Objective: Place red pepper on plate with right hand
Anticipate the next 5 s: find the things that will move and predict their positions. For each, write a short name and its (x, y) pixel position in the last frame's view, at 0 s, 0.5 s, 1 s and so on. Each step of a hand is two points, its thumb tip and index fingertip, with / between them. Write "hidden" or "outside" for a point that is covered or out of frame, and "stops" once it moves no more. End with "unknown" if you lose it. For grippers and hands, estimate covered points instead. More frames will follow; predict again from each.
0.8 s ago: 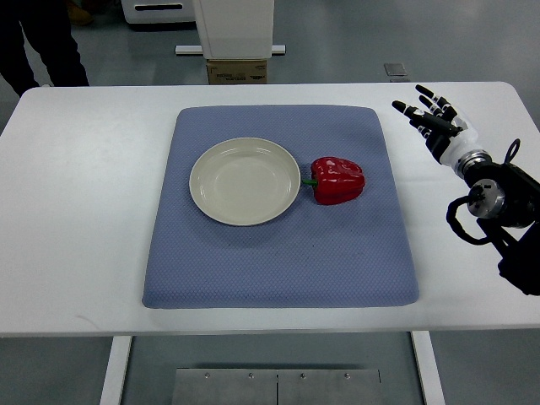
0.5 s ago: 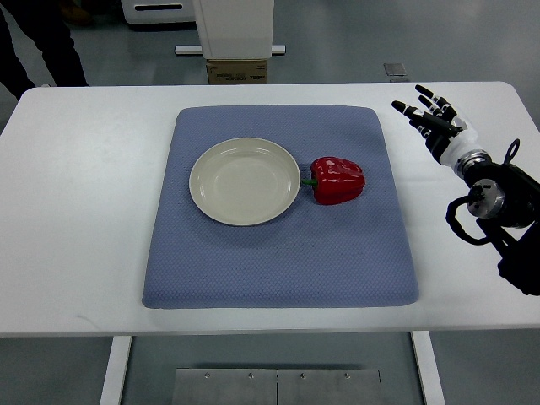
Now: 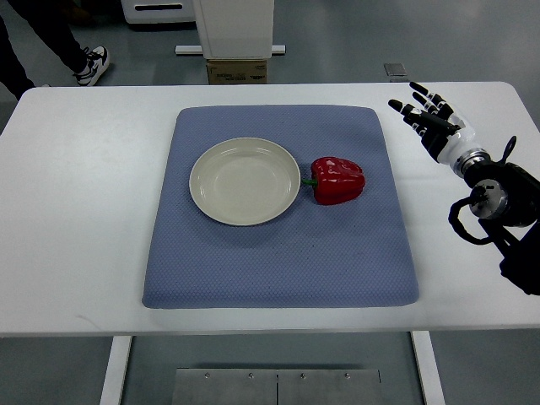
right robot hand: (390, 102)/(411, 84) (387, 106)/(407, 87) (396, 113)/(416, 95) (395, 115)/(414, 96) (389, 118)/(406, 93) (371, 131)/(379, 90) (343, 161)/(332, 106) (328, 193)/(304, 140) (326, 202)/(300, 152) (334, 202)/(309, 155) (335, 202)/(311, 158)

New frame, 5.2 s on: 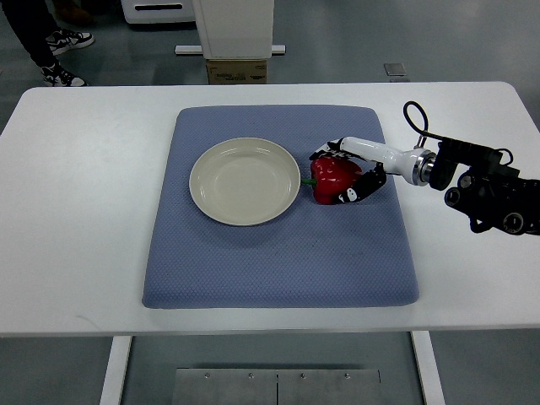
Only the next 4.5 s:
red bell pepper: (337, 180) (335, 167) (302, 149) (260, 164) (249, 181) stops
right robot hand: (334, 201)/(310, 159) (330, 187)/(310, 144) (295, 170)/(277, 125) (253, 185)/(234, 140) (242, 201)/(224, 158) (242, 203)/(225, 159) (242, 197)/(220, 145) (283, 147)/(281, 96) (336, 124)/(349, 86) (365, 116)/(385, 87)

